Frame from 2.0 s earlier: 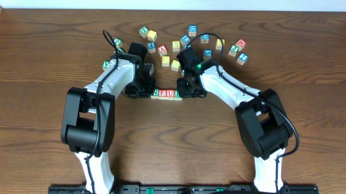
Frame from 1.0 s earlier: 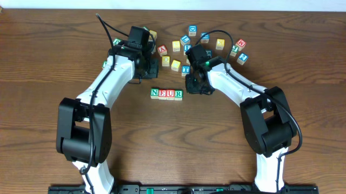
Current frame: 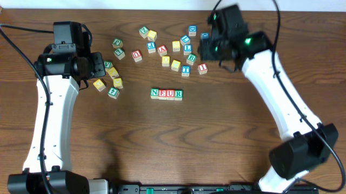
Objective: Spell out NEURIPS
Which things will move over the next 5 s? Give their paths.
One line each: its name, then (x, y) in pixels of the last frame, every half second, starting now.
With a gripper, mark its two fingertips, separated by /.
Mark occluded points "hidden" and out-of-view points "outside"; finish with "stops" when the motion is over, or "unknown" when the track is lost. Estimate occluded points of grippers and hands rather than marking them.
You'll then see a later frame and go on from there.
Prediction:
red letter I block: (203, 69) (203, 69) (203, 69) (203, 69) (203, 69) (203, 70) (203, 74) (201, 87) (194, 94) stops
robot's right gripper: (199, 49)/(211, 48) (196, 54)/(208, 52) (195, 68)/(206, 65) (197, 67)/(207, 65) (198, 67)/(206, 65) (199, 71)/(206, 69) (201, 75)/(206, 74) (197, 90)/(203, 89) (191, 96)/(198, 94) (190, 98)/(198, 96) (204, 80)/(212, 79)

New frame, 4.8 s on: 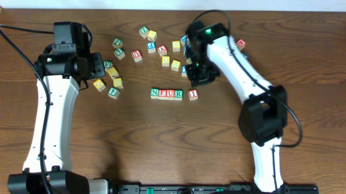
robot's right gripper: (194, 86)/(200, 85) (208, 81)/(215, 80) (203, 94)/(209, 93) (197, 97)/(203, 96) (195, 97)/(200, 96) (193, 97)/(199, 97) (193, 98)/(198, 98) (196, 106)/(197, 106) (192, 108)/(192, 108) (189, 104)/(189, 104) (189, 105)/(189, 105)

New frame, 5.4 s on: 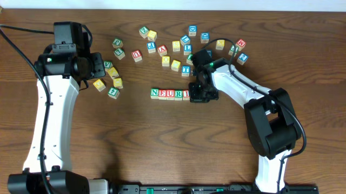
robot's right gripper: (196, 101)/(196, 101) (194, 97)/(194, 97) (193, 97)/(193, 97) (191, 98)/(191, 98) (194, 93)/(194, 93) (185, 57)/(208, 54) stops

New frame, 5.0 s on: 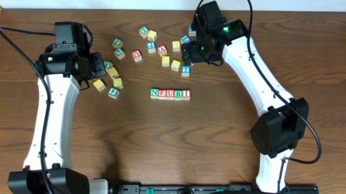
robot's left gripper: (89, 68)/(101, 65) (89, 66)/(101, 63) (88, 65)/(101, 63) (88, 65)/(101, 63) (88, 65)/(101, 63) (88, 65)/(101, 63) (88, 65)/(101, 63) (88, 64)/(101, 62) (88, 60)/(101, 57) (85, 52)/(98, 50) (85, 52)/(98, 50)
robot's right gripper: (183, 59)/(206, 56) (179, 57)/(201, 53) (179, 45)/(200, 42) (194, 33)/(214, 32) (219, 33)/(240, 34) (218, 33)/(240, 35) (193, 32)/(214, 32) (186, 35)/(208, 34) (187, 36)/(209, 35) (184, 32)/(206, 31) (148, 32)/(166, 25)

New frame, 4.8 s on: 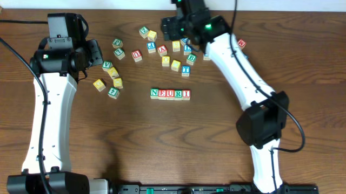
blue letter P block: (151, 47) hidden hidden hidden hidden hidden hidden hidden hidden (197, 66) (200, 78)
robot's right gripper: (161, 27)/(181, 23) (146, 40)/(158, 34) (147, 46)/(158, 41) (143, 45)/(156, 40) (143, 45)/(155, 40) (147, 43)/(153, 41) (148, 44)/(153, 42) (148, 34)/(154, 33) (166, 33)/(173, 31) (193, 60)/(199, 59) (194, 75)/(199, 74)

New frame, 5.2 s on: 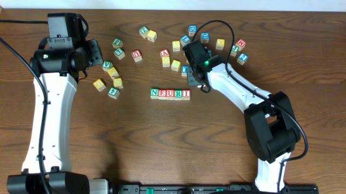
blue letter P block: (201, 82) hidden (202, 82) (202, 82) (202, 82) (207, 87) (212, 92) (211, 98) (204, 100) (200, 100) (197, 100)
robot's right gripper: (197, 77)/(202, 76) (198, 77)/(203, 77) (197, 70)/(207, 69) (195, 67)/(200, 67) (196, 70)/(199, 70) (198, 77)/(199, 77) (214, 82)/(214, 82) (222, 97)/(222, 97) (211, 100)/(212, 100) (204, 100)/(204, 100) (203, 100)/(203, 100)

